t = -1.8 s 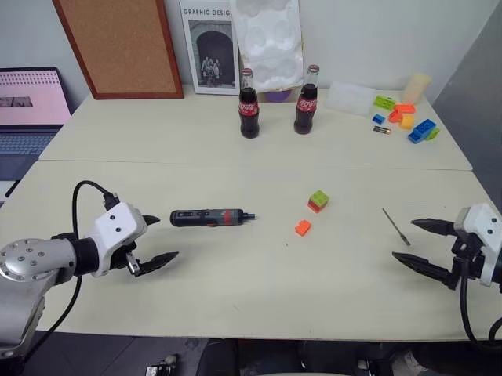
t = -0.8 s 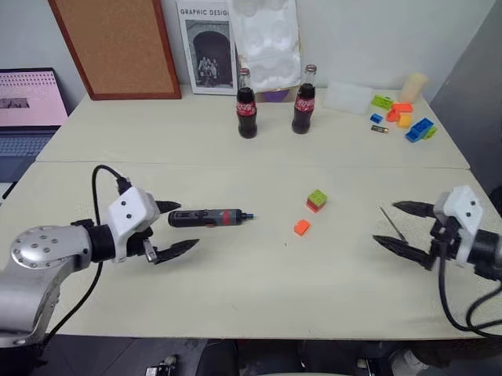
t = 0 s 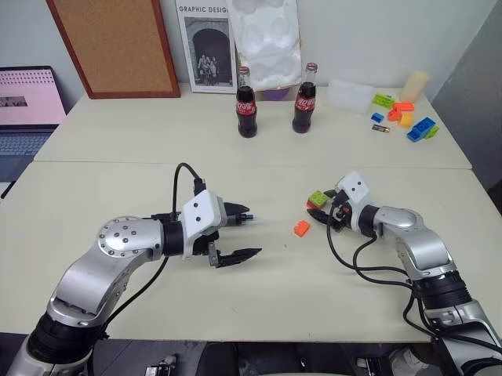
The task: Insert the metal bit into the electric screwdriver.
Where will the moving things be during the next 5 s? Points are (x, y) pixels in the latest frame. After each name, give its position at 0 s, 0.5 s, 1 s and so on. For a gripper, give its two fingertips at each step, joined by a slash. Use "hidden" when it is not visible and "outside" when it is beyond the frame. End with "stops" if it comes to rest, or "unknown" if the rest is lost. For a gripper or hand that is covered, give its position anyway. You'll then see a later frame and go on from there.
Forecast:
green and red block stack: (318, 201) (335, 191) (442, 193) (445, 196) (448, 199) (451, 201) (454, 203) (450, 201) (450, 201) (443, 197) (449, 200)
small orange block: (303, 228) (303, 228) (297, 227) (298, 227) (299, 227) (308, 226) (350, 221) (428, 220) (451, 229) (443, 226) (449, 229)
left gripper: (250, 209)/(262, 249) (258, 206)/(271, 245) (322, 193)/(335, 238) (293, 207)/(302, 251) (264, 221)/(269, 265) (252, 229)/(255, 273) (280, 219)/(286, 265) (327, 211)/(335, 259) (348, 211)/(355, 260) (280, 189)/(285, 231) (244, 199)/(247, 237)
right gripper: (322, 193)/(306, 209) (340, 185)/(327, 196) (440, 188)/(430, 201) (391, 198)/(377, 215) (341, 207)/(324, 230) (317, 214)/(299, 236) (355, 214)/(340, 227) (430, 219)/(419, 226) (450, 222)/(437, 225) (436, 197)/(396, 214) (369, 220)/(344, 249)

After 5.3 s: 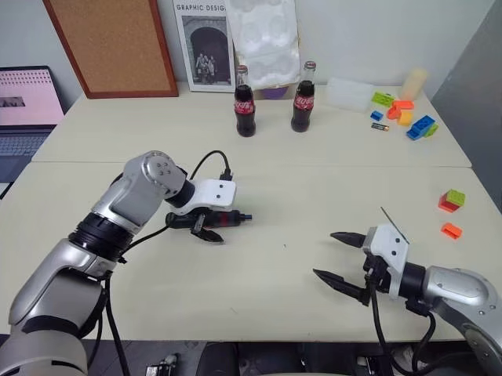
dark gray electric screwdriver: (209, 219) (211, 217) (215, 214) (218, 211) (282, 178) (280, 193) (270, 198) (279, 197) (288, 196) (293, 196) (293, 196)
left gripper: (222, 205)/(224, 241) (230, 206)/(232, 236) (237, 205)/(239, 229) (245, 204)/(246, 222) (296, 148)/(309, 163) (285, 163)/(300, 173) (267, 171)/(285, 181) (279, 170)/(295, 181) (290, 169)/(306, 180) (295, 170)/(311, 182) (296, 170)/(311, 183)
right gripper: (329, 234)/(312, 269) (326, 234)/(308, 270) (324, 231)/(307, 269) (322, 229)/(305, 267) (334, 199)/(315, 238) (332, 180)/(313, 220) (332, 186)/(315, 226) (367, 199)/(346, 228) (402, 213)/(377, 230) (411, 221)/(390, 229) (401, 223)/(395, 226)

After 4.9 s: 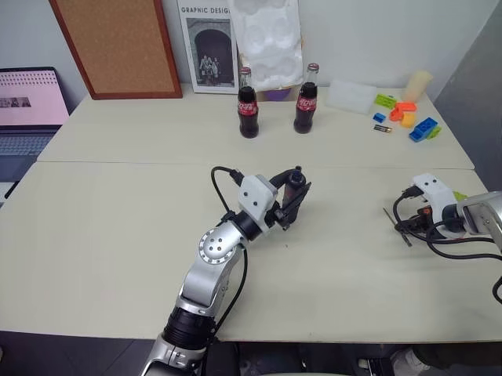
dark gray electric screwdriver: (293, 196) (293, 196) (293, 196) (293, 203) (290, 210) (286, 216) stops
long metal bit: (398, 227) (382, 200) (361, 167) (342, 148) (321, 149) (300, 150) (292, 160) (289, 162) (287, 164) (290, 156) (288, 164)
left gripper: (296, 170)/(311, 183) (295, 169)/(311, 181) (293, 167)/(311, 180) (294, 174)/(311, 190) (291, 181)/(307, 199) (287, 189)/(302, 209) stops
right gripper: (402, 223)/(395, 227) (383, 198)/(379, 201) (362, 166)/(359, 170) (340, 149)/(337, 153) (319, 150)/(316, 154) (298, 151)/(294, 156) (291, 161)/(288, 164) (288, 161)/(285, 165) (286, 163)/(283, 168) (289, 157)/(286, 161) (287, 163)/(284, 168)

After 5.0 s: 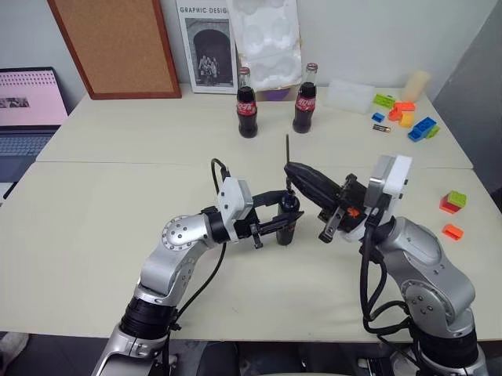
small orange block: (453, 232) (453, 232) (453, 232) (453, 232) (453, 232) (453, 232) (453, 232) (453, 232) hidden (462, 241) hidden
dark gray electric screwdriver: (287, 218) (288, 218) (288, 218) (288, 218) (288, 218) (288, 218) (288, 218) (288, 218) (277, 200) (241, 184) (252, 201)
long metal bit: (288, 164) (291, 161) (293, 164) (295, 168) (300, 165) (302, 169) (295, 174) (295, 176) (292, 156) (300, 180) (304, 211)
left gripper: (289, 191)/(304, 211) (289, 191)/(304, 211) (289, 191)/(304, 211) (289, 191)/(305, 211) (290, 191)/(305, 211) (290, 191)/(305, 211) (290, 191)/(304, 211) (289, 192)/(305, 212) (282, 174)/(295, 193) (263, 175)/(263, 195) (267, 197)/(265, 217)
right gripper: (287, 163)/(284, 168) (290, 161)/(287, 165) (292, 164)/(288, 169) (294, 167)/(290, 171) (298, 167)/(294, 171) (300, 169)/(296, 174) (294, 173)/(290, 178) (295, 177)/(286, 188) (328, 154)/(305, 186) (362, 170)/(340, 208) (354, 194)/(339, 235)

